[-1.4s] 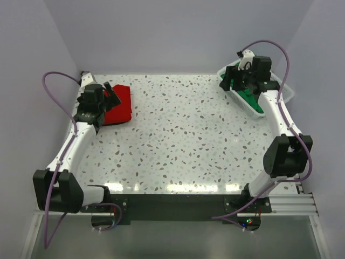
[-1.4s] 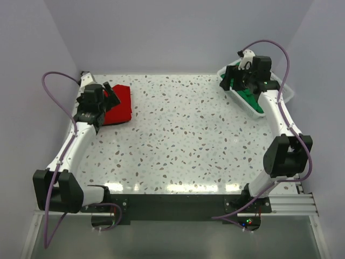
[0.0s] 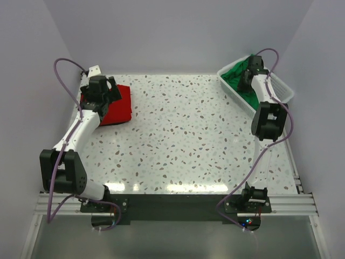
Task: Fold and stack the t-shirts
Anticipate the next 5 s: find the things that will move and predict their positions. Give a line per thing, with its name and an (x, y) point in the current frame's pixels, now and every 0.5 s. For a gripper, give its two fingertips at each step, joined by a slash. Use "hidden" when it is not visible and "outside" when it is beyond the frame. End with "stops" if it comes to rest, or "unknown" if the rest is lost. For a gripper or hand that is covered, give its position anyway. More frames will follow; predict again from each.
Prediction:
green t-shirt: (245, 84) (231, 75) (217, 66) (194, 70) (183, 123) (182, 142) (182, 142) (181, 142) (180, 142) (180, 130) (182, 127)
robot's left gripper: (97, 99)/(115, 93) (98, 99)/(116, 93) (101, 97)/(118, 91) (98, 93)/(116, 86) (103, 115)/(120, 108) (128, 145)/(142, 140) (137, 145)/(150, 140) (140, 137)/(150, 134) (151, 119)/(151, 119) (168, 89)/(168, 89) (157, 89)/(165, 87)
robot's right gripper: (239, 91)/(241, 91) (251, 75)/(251, 76) (262, 35)/(263, 35) (209, 24)/(210, 24) (203, 120)/(217, 121) (208, 147)/(221, 149) (201, 132)/(213, 133) (200, 128)/(206, 129) (206, 137)/(206, 137) (202, 141)/(202, 141) (203, 138)/(210, 140)

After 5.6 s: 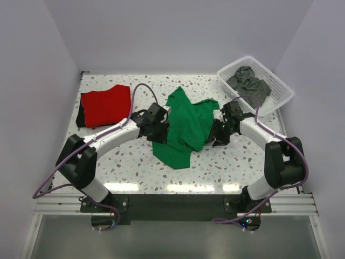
green t-shirt: (182, 127) (182, 127) (182, 127) (182, 126) (183, 124) (181, 123) (179, 124) (175, 122) (174, 113) (180, 117) (179, 117)
robot's left gripper: (159, 142)/(167, 143) (164, 158)/(169, 159) (166, 154)/(172, 155) (166, 155)/(169, 156) (165, 152)/(165, 152) (143, 143)/(143, 143) (133, 141)/(133, 141) (126, 123)/(126, 123) (96, 102)/(96, 102) (121, 121)/(121, 121) (126, 119)/(126, 119)
robot's right gripper: (206, 143)/(212, 145) (206, 142)/(211, 145) (206, 143)/(211, 145) (206, 143)/(211, 145) (207, 143)/(212, 145) (212, 132)/(216, 135) (208, 125)/(213, 128) (206, 118)/(206, 118) (221, 69)/(221, 69) (210, 84)/(218, 88) (212, 119)/(219, 122)

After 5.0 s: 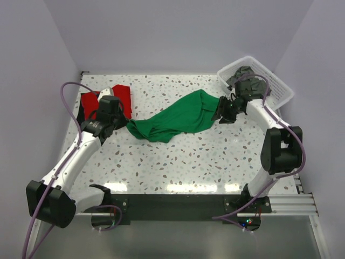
green t-shirt: (178, 117) (178, 117) (178, 118) (178, 120) (178, 120) (178, 120) (178, 120) (178, 120) (174, 119) (180, 91) (182, 90)
robot's left gripper: (126, 119)/(126, 119) (126, 119)/(126, 119) (124, 119)/(124, 119) (117, 122)/(117, 122) (117, 123)/(117, 123) (117, 123)/(117, 123) (117, 124)/(117, 124) (118, 124)/(118, 124) (124, 102)/(124, 102) (106, 43)/(106, 43) (67, 14)/(67, 14)
robot's right gripper: (212, 120)/(219, 122) (211, 122)/(217, 124) (212, 119)/(212, 119) (222, 106)/(227, 107) (219, 136)/(226, 138) (221, 134)/(226, 135) (221, 131)/(225, 132) (220, 133)/(220, 133) (220, 111)/(220, 111) (252, 47)/(252, 47) (276, 27)/(276, 27)

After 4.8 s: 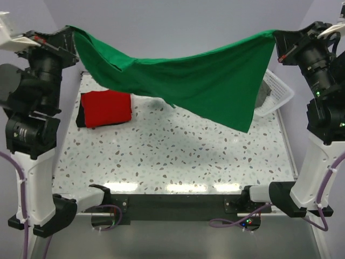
green t-shirt: (186, 79) (174, 111) (175, 104) (177, 98) (180, 120) (179, 141) (178, 152) (178, 151) (178, 150) (179, 136) (181, 127)
robot's left gripper: (71, 25)/(71, 25) (119, 21)/(119, 21) (123, 22)/(123, 22) (73, 7)/(73, 7) (108, 17)/(108, 17) (151, 74)/(162, 73) (140, 97)/(152, 96) (138, 125)/(151, 124) (141, 123)/(153, 122) (149, 107)/(160, 106) (155, 98)/(165, 97)
robot's right gripper: (277, 30)/(277, 30) (254, 40)/(254, 40) (259, 39)/(259, 39) (301, 31)/(301, 31) (282, 51)/(282, 51) (234, 91)/(248, 94) (225, 96)/(241, 99) (207, 132)/(221, 136) (206, 134)/(220, 139) (210, 125)/(223, 130) (212, 118)/(225, 123)

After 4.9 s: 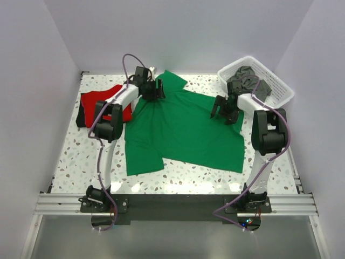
robot's left gripper: (155, 98)/(165, 97) (149, 99)/(160, 98) (129, 144)/(141, 142) (123, 166)/(130, 163) (124, 172)/(130, 170) (129, 172)/(130, 172) (133, 169)/(133, 169) (130, 162)/(130, 162) stops
robot's right gripper: (212, 118)/(225, 123) (212, 113)/(225, 118) (212, 116)/(226, 121) (211, 119)/(224, 125) (211, 119)/(224, 124) (211, 119)/(225, 124) (228, 143)/(239, 149) (239, 161)/(247, 165) (241, 168)/(246, 171) (238, 168)/(242, 170) (240, 168)/(240, 168)

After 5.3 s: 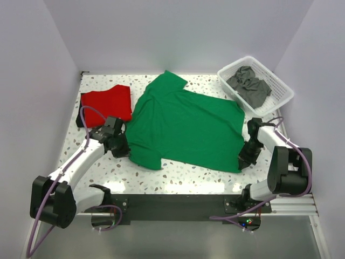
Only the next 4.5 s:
green t-shirt: (182, 127) (182, 129) (182, 131) (183, 132) (184, 127) (186, 123) stops
robot's left gripper: (130, 155)/(130, 155) (123, 159)/(123, 159) (120, 165)/(120, 165) (126, 145)/(126, 145) (137, 119)/(137, 119) (142, 105)/(142, 105) (146, 98)/(146, 98) (146, 96)/(146, 96) (147, 97)/(147, 97) (148, 92)/(158, 91)
robot's right gripper: (240, 169)/(240, 169) (237, 175)/(237, 175) (239, 177)/(239, 177) (235, 174)/(235, 174) (233, 157)/(233, 157) (239, 151)/(239, 151) (241, 147)/(241, 147) (243, 147)/(243, 147) (243, 146)/(243, 146) (245, 131)/(252, 138)

